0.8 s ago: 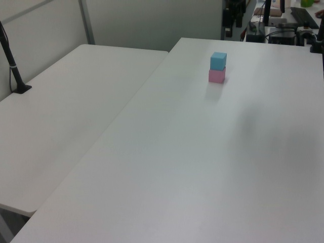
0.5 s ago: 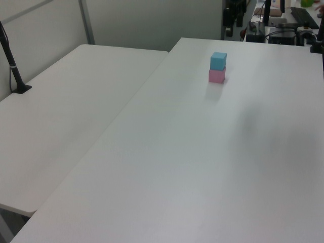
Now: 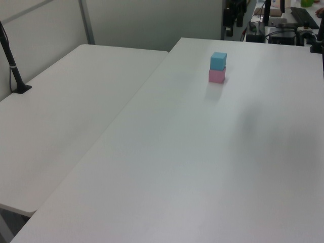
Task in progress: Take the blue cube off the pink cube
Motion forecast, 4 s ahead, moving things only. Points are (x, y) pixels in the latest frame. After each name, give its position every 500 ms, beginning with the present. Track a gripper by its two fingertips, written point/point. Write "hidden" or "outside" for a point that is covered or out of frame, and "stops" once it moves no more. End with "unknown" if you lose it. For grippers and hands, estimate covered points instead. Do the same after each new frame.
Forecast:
blue cube: (218, 61) (218, 61) (218, 61) (218, 61) (215, 62) (205, 74) (196, 97) (196, 110) (196, 110)
black robot gripper: (229, 36)/(239, 26) (223, 39)/(233, 30) (223, 56)/(231, 46) (218, 62)/(225, 53) (212, 66)/(219, 57) (202, 78)/(209, 69) (193, 100)/(200, 89) (192, 107)/(200, 95) (194, 97)/(203, 85)

